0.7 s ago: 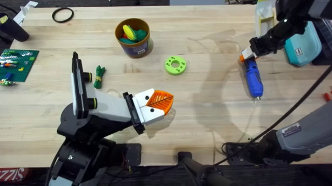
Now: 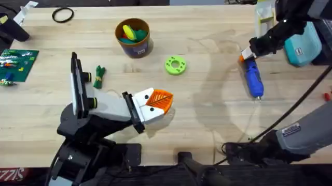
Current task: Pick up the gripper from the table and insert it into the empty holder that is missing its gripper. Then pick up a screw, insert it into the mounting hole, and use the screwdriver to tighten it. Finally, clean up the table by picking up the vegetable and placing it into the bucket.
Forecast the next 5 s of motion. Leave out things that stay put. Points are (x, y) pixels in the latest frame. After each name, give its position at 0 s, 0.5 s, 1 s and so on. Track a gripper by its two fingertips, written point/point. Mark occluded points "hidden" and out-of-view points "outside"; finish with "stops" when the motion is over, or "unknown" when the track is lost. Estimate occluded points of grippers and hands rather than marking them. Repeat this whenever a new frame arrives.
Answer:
blue electric screwdriver: (252, 75) (252, 75) (252, 75) (252, 75) (252, 75) (252, 75) (252, 75) (254, 79) (259, 60) (245, 35) (217, 27)
robot's right gripper: (247, 60)/(247, 60) (237, 63)/(256, 58) (238, 70)/(258, 69) (243, 66)/(266, 66) (239, 67)/(260, 65) (238, 68)/(259, 65) (246, 66)/(253, 65) (250, 68)/(250, 68) (257, 45)/(257, 45) (246, 4)/(246, 4) outside

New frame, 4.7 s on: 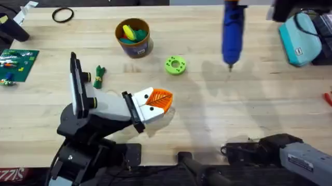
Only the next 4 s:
blue electric screwdriver: (233, 27) (206, 27) (178, 27) (150, 27) (128, 36) (126, 37) (124, 41) (122, 44) (121, 47)
robot's right gripper: outside outside outside outside (105, 14)/(105, 14) (105, 23)/(105, 23) (106, 31)/(106, 31) (102, 43)/(102, 43) (105, 40)/(105, 40)

